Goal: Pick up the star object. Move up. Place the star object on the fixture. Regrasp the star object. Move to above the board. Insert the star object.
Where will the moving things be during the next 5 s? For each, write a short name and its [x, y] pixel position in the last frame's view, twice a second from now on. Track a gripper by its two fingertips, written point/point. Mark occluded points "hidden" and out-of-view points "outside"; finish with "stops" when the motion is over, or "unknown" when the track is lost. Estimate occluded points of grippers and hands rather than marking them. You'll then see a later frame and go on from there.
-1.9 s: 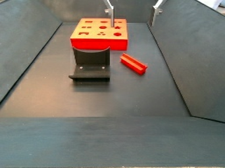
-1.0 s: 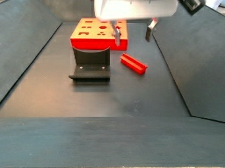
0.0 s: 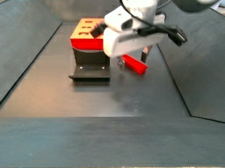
red star-shaped peg: [134, 64] [134, 64] [135, 63] [134, 63] [135, 54] [136, 43] [138, 26] [137, 19] [127, 20] [112, 26] [101, 28]
gripper: [123, 69]/[142, 62] [129, 71]/[139, 66] [131, 68]/[139, 65] [131, 68]/[138, 65] [131, 60]/[139, 57] [132, 50]/[140, 47] [134, 34]/[143, 32] [135, 19]/[145, 17] [120, 30]/[132, 29] [106, 34]/[118, 34] [92, 32]/[105, 33]

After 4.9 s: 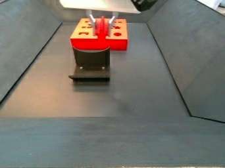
red star-shaped peg: [102, 29] [95, 21] [89, 15] [90, 28] [92, 45] [92, 52] [91, 56] [91, 60] stops
gripper: [96, 34]/[108, 35] [82, 23]/[97, 24] [82, 22]/[97, 22] [83, 29]/[97, 29] [86, 49]/[98, 49] [85, 65]/[97, 65] [77, 64]/[102, 64] [73, 49]/[101, 48] [71, 33]/[101, 33] [73, 7]/[102, 5] [73, 6]/[103, 4]

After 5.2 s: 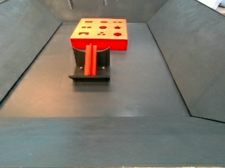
red star-shaped peg: [91, 60] [91, 60] [91, 60] [91, 60] [91, 60] [91, 60] [91, 60] [91, 60] [92, 59] [92, 52] [92, 35]
gripper: [74, 7]/[103, 4] [73, 7]/[103, 5] [74, 6]/[104, 5] [73, 5]/[105, 3] [73, 4]/[105, 2] [77, 28]/[106, 26] [79, 45]/[106, 44] [80, 54]/[105, 53] [85, 54]/[100, 53] [86, 45]/[99, 44] [85, 26]/[100, 26]

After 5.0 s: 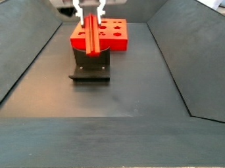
red star-shaped peg: [92, 35] [92, 11] hidden hidden hidden hidden hidden hidden [119, 2] [114, 6] [114, 9]
gripper: [85, 26]/[100, 26] [84, 0]/outside outside outside outside outside outside outside outside outside [109, 4]/[117, 5]

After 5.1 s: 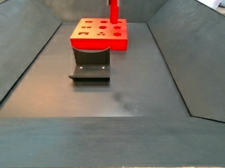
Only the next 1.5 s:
red star-shaped peg: [114, 9] [115, 12] [117, 16] [117, 15]
gripper: [109, 4]/[118, 5] [110, 7]/[118, 8] [111, 10]/[119, 11] [112, 10]/[120, 11]

